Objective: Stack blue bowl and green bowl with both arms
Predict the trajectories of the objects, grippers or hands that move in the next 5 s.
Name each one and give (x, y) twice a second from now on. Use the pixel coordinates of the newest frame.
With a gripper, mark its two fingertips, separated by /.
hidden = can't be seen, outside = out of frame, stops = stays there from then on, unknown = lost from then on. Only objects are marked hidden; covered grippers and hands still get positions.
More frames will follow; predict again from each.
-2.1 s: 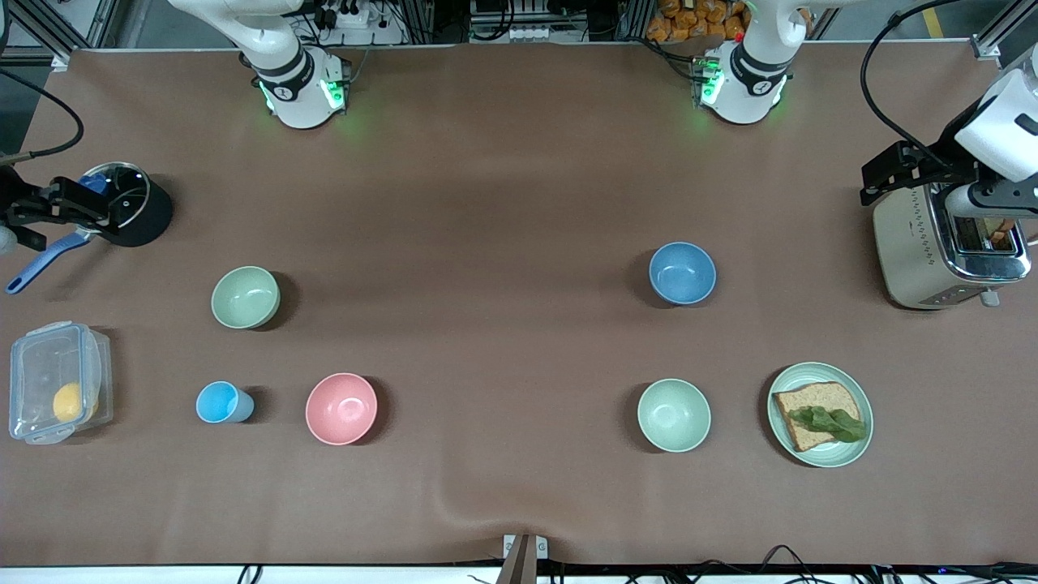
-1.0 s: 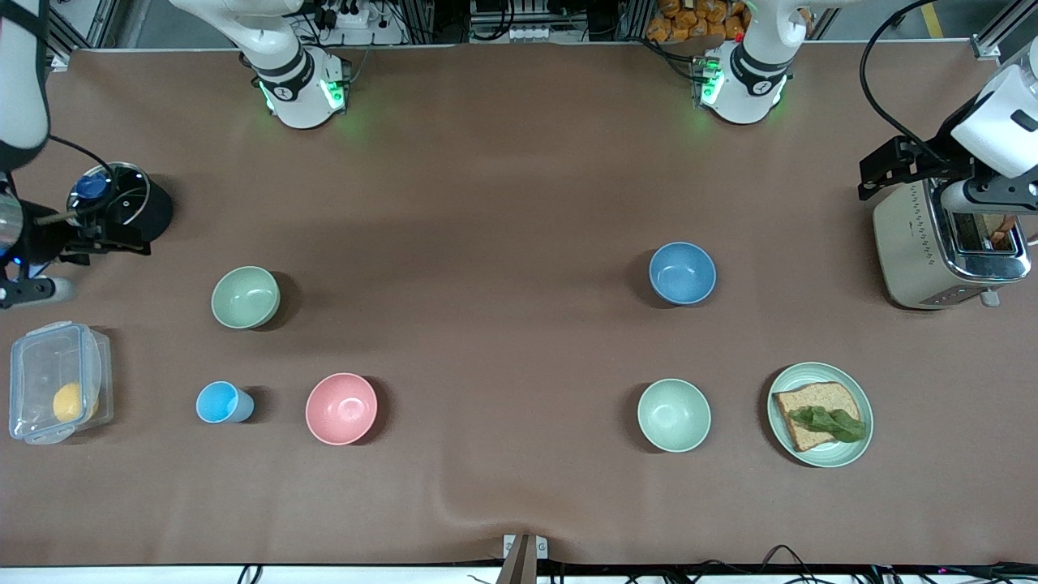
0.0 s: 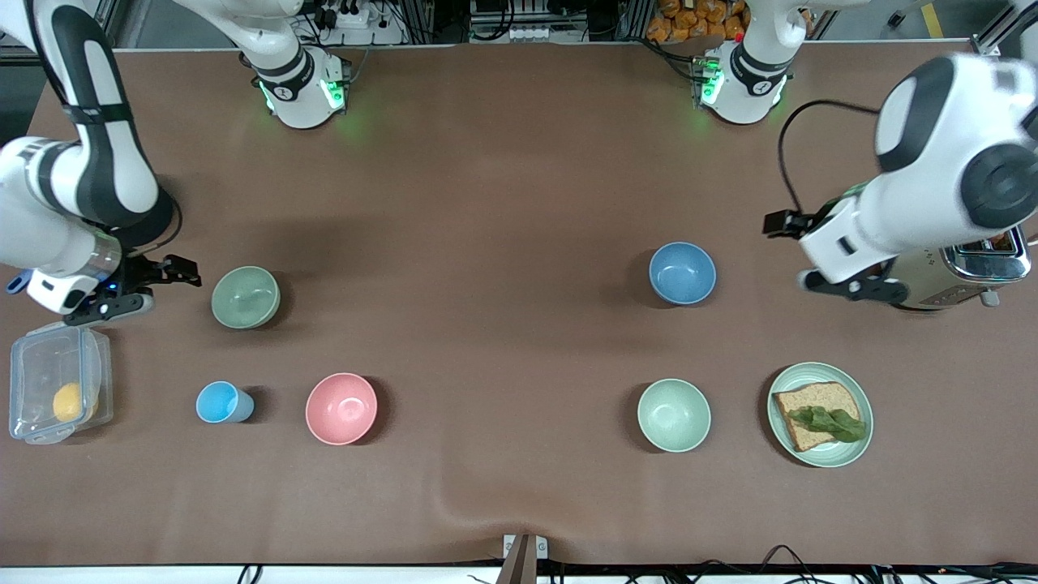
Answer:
green bowl: (245, 297) (245, 297) (247, 296) (255, 292) (296, 282) (372, 267) (432, 256) (456, 254) (479, 252) (491, 253) (491, 253)
blue bowl: (683, 273) (683, 273) (683, 273) (683, 273) (683, 278) (684, 290) (687, 300) (695, 304) (703, 309) (699, 309) (627, 288)
robot's left gripper: (772, 233)/(830, 241) (736, 258)/(787, 264) (708, 270)/(755, 273) (694, 282)/(737, 281) (686, 281)/(722, 280) (703, 285)/(708, 284) (724, 300)/(726, 300) (730, 302)/(733, 302) (736, 303)/(739, 302) (725, 301)/(728, 300) (651, 281)/(654, 280)
robot's right gripper: (151, 294)/(196, 282) (184, 299)/(223, 289) (209, 305)/(231, 300) (221, 303)/(223, 303) (248, 295)/(250, 295) (339, 275)/(341, 276) (406, 247)/(408, 247) (458, 238)/(460, 239) (466, 239)/(469, 241) (451, 233)/(479, 246) (434, 243)/(467, 263)

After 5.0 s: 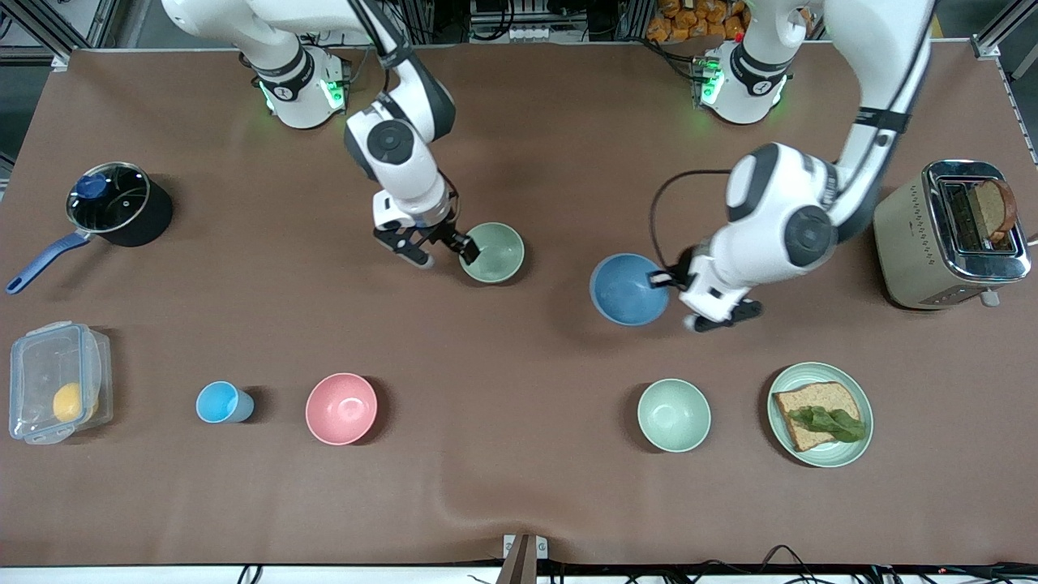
blue bowl: (629, 289) (574, 268) (546, 262) (517, 256) (492, 252) (489, 253) (493, 254) stops
robot's left gripper: (655, 282)/(657, 281) (601, 261)/(604, 261) (563, 246)/(566, 245) (533, 242)/(535, 241) (517, 241)/(520, 241) (513, 244)/(516, 243) (512, 246)/(516, 245) (501, 253)/(527, 245) (514, 257)/(556, 241) (599, 287)/(645, 267) (705, 289)/(755, 271)
robot's right gripper: (435, 242)/(468, 262) (422, 251)/(445, 280) (431, 251)/(443, 286) (444, 249)/(454, 284) (447, 249)/(454, 284) (447, 249)/(455, 283) (448, 248)/(456, 283) (448, 248)/(456, 283) (440, 251)/(451, 285) (402, 243)/(420, 275) (300, 238)/(335, 266)

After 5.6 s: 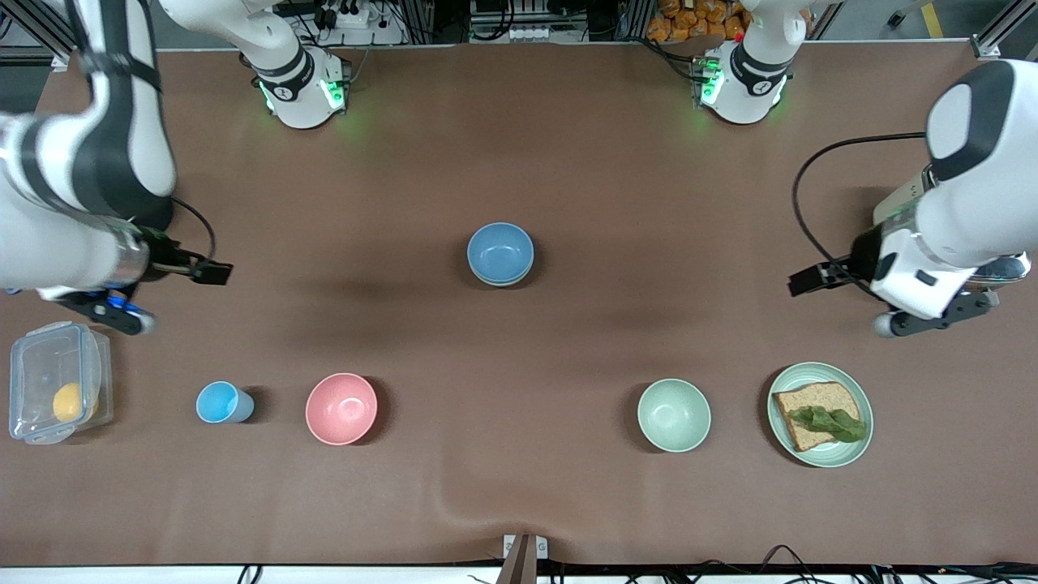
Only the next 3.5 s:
robot's left gripper: (794, 291)/(847, 277) (849, 296)/(904, 285) (832, 265)/(893, 257) (856, 219)/(924, 217) (847, 205)/(915, 207) (846, 200)/(914, 202) (843, 189)/(912, 192) (837, 191)/(905, 195)
robot's right gripper: (179, 247)/(227, 268) (127, 215)/(183, 235) (151, 224)/(211, 240) (111, 234)/(174, 238) (63, 227)/(129, 232) (56, 214)/(124, 217) (71, 215)/(138, 217) (72, 216)/(139, 218)

